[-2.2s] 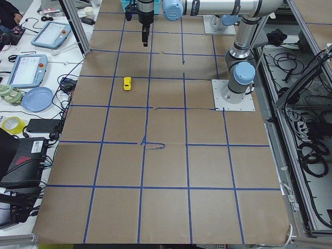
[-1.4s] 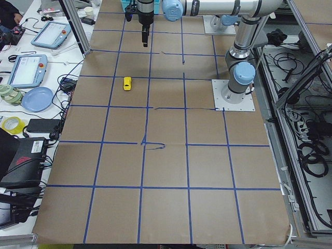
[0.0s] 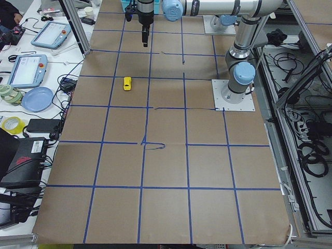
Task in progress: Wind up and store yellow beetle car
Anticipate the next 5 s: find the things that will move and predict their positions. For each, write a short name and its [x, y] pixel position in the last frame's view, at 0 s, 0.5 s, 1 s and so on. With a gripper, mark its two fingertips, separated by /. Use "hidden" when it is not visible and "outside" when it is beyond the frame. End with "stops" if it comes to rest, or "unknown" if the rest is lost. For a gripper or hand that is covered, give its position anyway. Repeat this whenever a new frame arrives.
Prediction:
robot's left gripper: [146, 47]/[147, 36] [145, 47]/[147, 36] [144, 47]/[145, 36] [143, 47]/[145, 36] [144, 47]/[145, 37] [143, 48]/[144, 37] [140, 51]/[137, 40] [139, 59]/[128, 51] [137, 70]/[124, 67] [133, 76]/[120, 75] [133, 80]/[120, 80]

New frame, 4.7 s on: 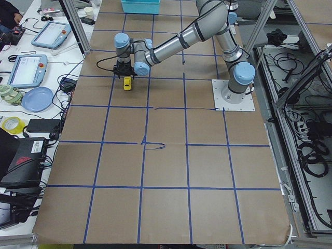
yellow toy beetle car: [127, 84] [127, 84] [126, 81] [126, 79] [126, 77] [127, 75] [129, 73] [128, 80] [126, 87] [125, 94] hidden
robot's left gripper: [133, 79]/[120, 78] [134, 81]/[121, 81] [133, 81]/[121, 81] [128, 80]/[122, 80] [129, 71]/[123, 71] [132, 67]/[126, 67] [133, 70]/[127, 69] [132, 74]/[126, 74] [130, 82]/[125, 81] [129, 92]/[123, 91] [129, 97]/[122, 97]

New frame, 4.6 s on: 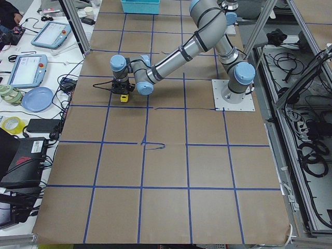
yellow toy beetle car: [125, 95] hidden hidden hidden hidden hidden hidden hidden [136, 18] stops
robot's left gripper: [129, 93]/[123, 93] [129, 96]/[120, 96] [128, 89]/[116, 88] [127, 81]/[116, 74] [130, 62]/[121, 53] [142, 50]/[135, 40] [145, 44]/[143, 34] [147, 46]/[148, 36] stops
robot's right gripper: outside outside outside outside outside outside outside [142, 2]/outside [141, 12]/[130, 11] [142, 18]/[133, 17] [140, 19]/[134, 18]

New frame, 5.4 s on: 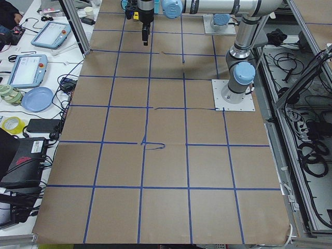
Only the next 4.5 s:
robot's right gripper: [139, 16]/[134, 16] [137, 3]/[131, 2] outside outside [145, 1]/[140, 1] outside outside outside outside outside

